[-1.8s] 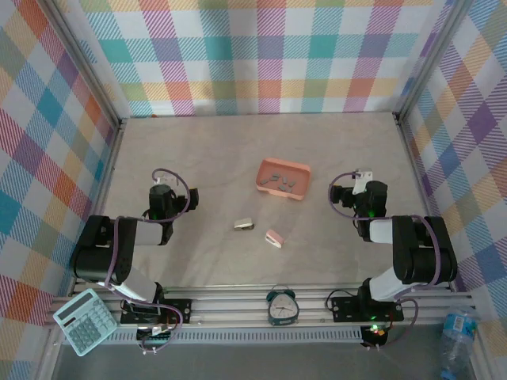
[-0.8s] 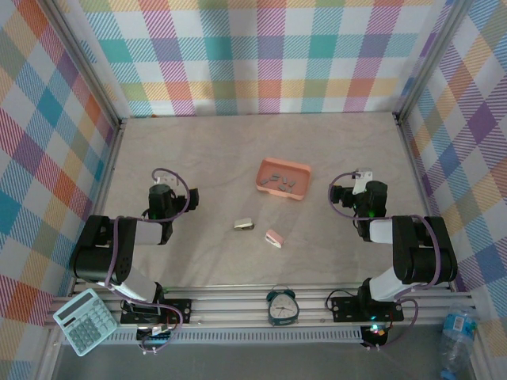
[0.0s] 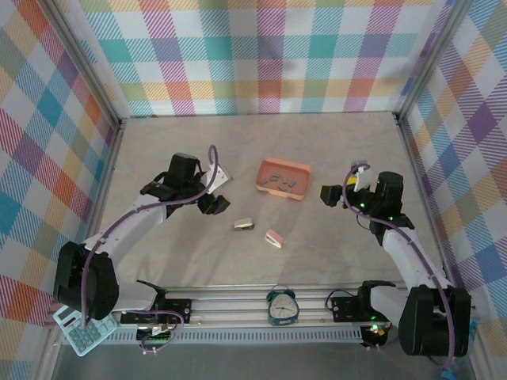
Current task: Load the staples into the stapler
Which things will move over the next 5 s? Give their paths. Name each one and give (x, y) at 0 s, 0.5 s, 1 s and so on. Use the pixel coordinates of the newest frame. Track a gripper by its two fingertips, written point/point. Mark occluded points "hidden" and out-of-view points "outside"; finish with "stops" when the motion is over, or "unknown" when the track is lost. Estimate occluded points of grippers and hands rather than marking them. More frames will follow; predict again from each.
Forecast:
beige mini stapler: (244, 224) (244, 224) (244, 224) (244, 224) (247, 218) (257, 206) (264, 201) (265, 199) (266, 196) (269, 183) (268, 183)
robot's left gripper: (218, 186)/(228, 201) (232, 200)/(236, 216) (250, 212)/(250, 227) (250, 218)/(250, 230) (252, 222)/(252, 227) (260, 196)/(260, 201) (266, 194)/(266, 200) (267, 194)/(267, 199) (271, 184)/(271, 189) (270, 166)/(271, 171) (269, 169)/(271, 174)
robot's right gripper: (321, 186)/(342, 180) (311, 199)/(329, 188) (311, 205)/(328, 194) (311, 205)/(328, 194) (311, 203)/(329, 193) (294, 208)/(301, 193) (277, 205)/(278, 190) (270, 207)/(270, 197) (271, 206)/(271, 201) (272, 208)/(272, 202) (284, 205)/(286, 195)

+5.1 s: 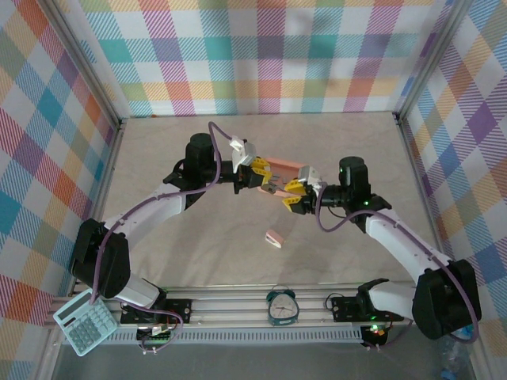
beige mini stapler: (268, 184) (268, 179) (269, 179) (268, 183) (268, 182) (269, 181) (267, 180) (255, 188) (232, 210) (226, 216) (226, 217)
robot's left gripper: (270, 169)/(271, 174) (271, 162)/(272, 167) (272, 159)/(273, 164) (272, 169)/(273, 174) (273, 166)/(274, 172) (274, 167)/(275, 173) (272, 162)/(275, 174) (228, 146)/(247, 154) (174, 170)/(196, 160) (169, 179)/(191, 167) (169, 179)/(191, 167)
robot's right gripper: (283, 201)/(285, 190) (277, 192)/(278, 183) (271, 190)/(272, 181) (282, 188)/(284, 175) (274, 188)/(274, 174) (267, 187)/(265, 177) (267, 184)/(266, 179) (258, 191)/(259, 187) (231, 215)/(232, 210) (225, 219)/(226, 215) (224, 223)/(226, 214)

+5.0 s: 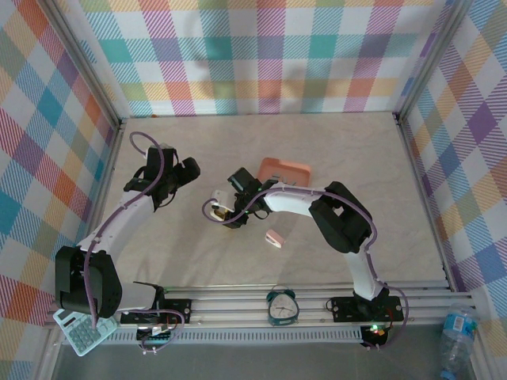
robot's left gripper: (169, 179)/(191, 167) (171, 179)/(192, 168) (183, 178)/(203, 170) (225, 177)/(244, 173) (221, 179)/(241, 175) (219, 178)/(239, 175) (218, 179)/(238, 175) (214, 177)/(235, 173) (209, 182)/(230, 179) (211, 191)/(232, 191) (259, 210)/(277, 217)
robot's right gripper: (224, 223)/(226, 214) (223, 222)/(226, 211) (241, 208)/(249, 199) (273, 222)/(286, 217) (269, 238)/(281, 230) (267, 236)/(277, 230) (268, 236)/(275, 231) (272, 229)/(278, 228) (278, 235)/(283, 238) (273, 219)/(288, 230) (307, 211)/(319, 222)

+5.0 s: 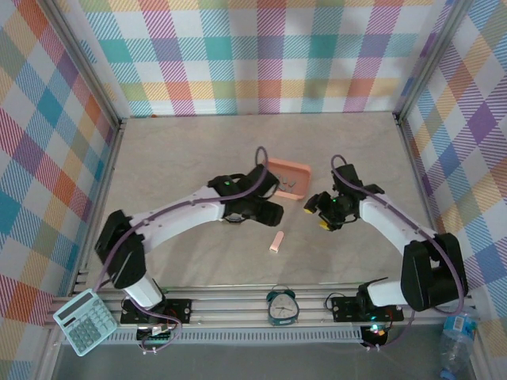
pink mini stapler: (276, 242) (276, 242) (276, 242) (276, 242) (275, 218) (273, 216) (271, 214) (270, 211) (269, 207) (269, 203) (267, 201)
robot's left gripper: (258, 210)/(276, 217) (277, 227)/(289, 234) (277, 231)/(286, 237) (279, 233)/(283, 235) (278, 208)/(280, 211) (270, 202)/(270, 206) (272, 202)/(271, 207) (269, 196)/(269, 200) (270, 186)/(271, 190) (268, 187)/(268, 192) (267, 189)/(268, 194)
robot's right gripper: (306, 211)/(318, 222) (316, 213)/(326, 224) (316, 211)/(325, 222) (315, 208)/(324, 217) (306, 188)/(314, 190) (282, 209)/(285, 199) (276, 212)/(276, 205) (277, 215)/(277, 211) (274, 213)/(275, 210) (279, 213)/(280, 205) (277, 209)/(277, 199)

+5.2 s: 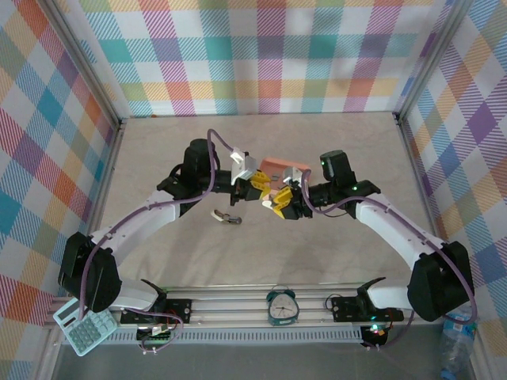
pink mini stapler: (268, 199) (269, 196) (269, 197) (269, 198) (269, 198) (270, 198) (270, 198) (270, 197) (271, 216) (268, 219) (265, 222)
robot's left gripper: (269, 183)/(269, 188) (270, 179)/(271, 183) (270, 182)/(271, 187) (271, 182)/(271, 187) (271, 181)/(272, 186) (273, 183)/(273, 187) (274, 183)/(275, 188) (268, 175)/(272, 190) (212, 163)/(236, 165) (189, 178)/(213, 171) (190, 178)/(214, 171)
robot's right gripper: (274, 210)/(274, 202) (271, 207)/(271, 201) (278, 209)/(279, 196) (272, 207)/(271, 195) (272, 204)/(271, 192) (273, 205)/(273, 191) (270, 204)/(269, 195) (271, 201)/(272, 195) (270, 221)/(270, 216) (265, 227)/(265, 222) (264, 228)/(265, 221)

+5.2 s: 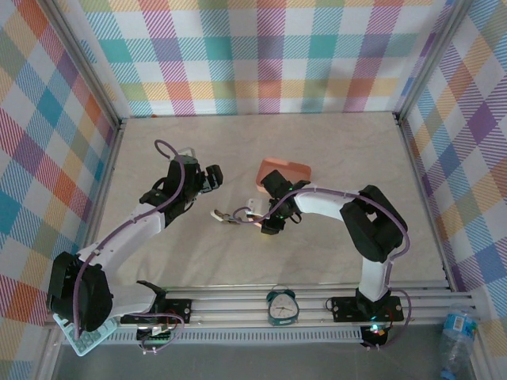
pink tray of staples: (283, 178) (283, 178) (283, 178) (283, 179) (288, 181) (295, 183) stops
robot's left gripper: (190, 178)/(214, 171) (195, 176)/(218, 170) (228, 167)/(249, 163) (255, 168)/(273, 165) (270, 176)/(287, 173) (261, 175)/(279, 172) (228, 170)/(247, 165) (216, 175)/(236, 169) (214, 177)/(234, 170) stops
robot's right gripper: (263, 230)/(264, 220) (263, 228)/(265, 214) (290, 180)/(302, 178) (300, 178)/(312, 181) (310, 180)/(321, 182) (311, 177)/(320, 177) (300, 181)/(308, 180) (297, 182)/(303, 181) (295, 184)/(302, 183) stops

